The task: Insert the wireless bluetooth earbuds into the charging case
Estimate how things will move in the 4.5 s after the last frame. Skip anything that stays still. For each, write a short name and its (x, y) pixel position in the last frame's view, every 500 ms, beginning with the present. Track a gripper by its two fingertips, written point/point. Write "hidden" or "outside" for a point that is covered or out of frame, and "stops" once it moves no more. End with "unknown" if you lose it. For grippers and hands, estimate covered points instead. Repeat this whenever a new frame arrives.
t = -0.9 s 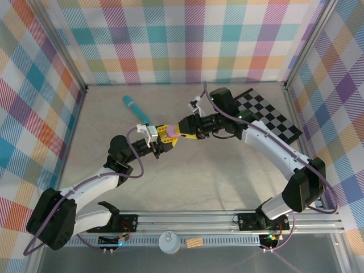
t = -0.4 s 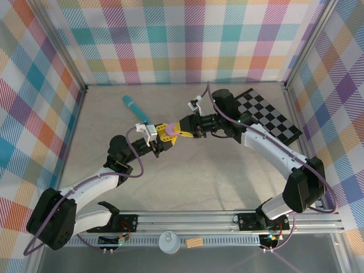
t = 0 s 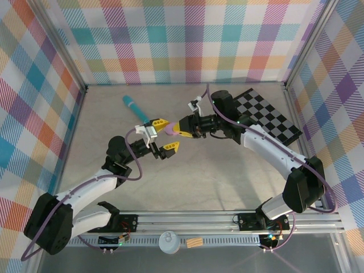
purple round charging case: (171, 129) (194, 129) (198, 134) (201, 132) stops
robot's left gripper: (170, 124)/(179, 142) (170, 133)/(181, 152) (168, 136)/(180, 155) (168, 136)/(180, 155) (168, 136)/(180, 155) (159, 130)/(174, 145) (118, 133)/(139, 135) (112, 140)/(131, 139) (116, 133)/(135, 131) (117, 134)/(135, 133)
robot's right gripper: (175, 129)/(177, 131) (195, 128)/(198, 130) (196, 133)/(200, 135) (198, 131)/(203, 133) (199, 131)/(207, 135) (203, 129)/(217, 136) (234, 122)/(255, 122) (240, 134)/(260, 134) stops

